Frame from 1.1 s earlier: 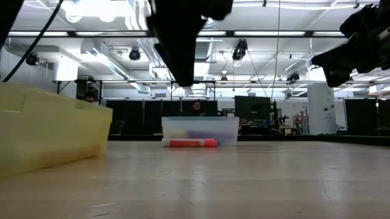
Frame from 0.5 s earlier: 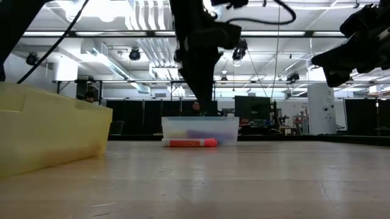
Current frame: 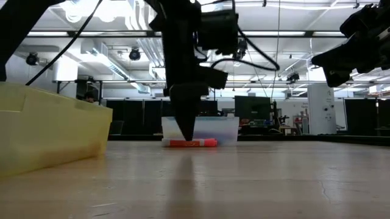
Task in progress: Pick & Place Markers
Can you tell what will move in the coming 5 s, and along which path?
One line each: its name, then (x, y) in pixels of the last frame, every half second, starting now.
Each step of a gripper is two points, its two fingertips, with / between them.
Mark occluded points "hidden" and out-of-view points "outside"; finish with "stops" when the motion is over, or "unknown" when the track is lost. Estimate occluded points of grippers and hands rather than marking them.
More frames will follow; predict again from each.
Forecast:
red marker: (190, 143) (190, 143) (191, 143) (179, 124) (158, 91) (145, 71) hidden hidden hidden hidden hidden
robot's left gripper: (192, 131)/(197, 136) (189, 137)/(193, 145) (187, 146)/(192, 150) (189, 151)/(191, 152) (189, 111)/(191, 110) (99, 58)/(102, 55) (10, 110)/(13, 111) (11, 125)/(24, 128) (85, 88)/(95, 85) (221, 76)/(221, 76) (190, 48)/(190, 48)

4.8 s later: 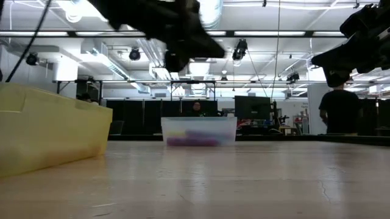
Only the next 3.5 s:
robot's left gripper: (236, 46)/(236, 46) (148, 33)/(148, 33) (119, 14)/(119, 14) (116, 20)/(116, 20) stops

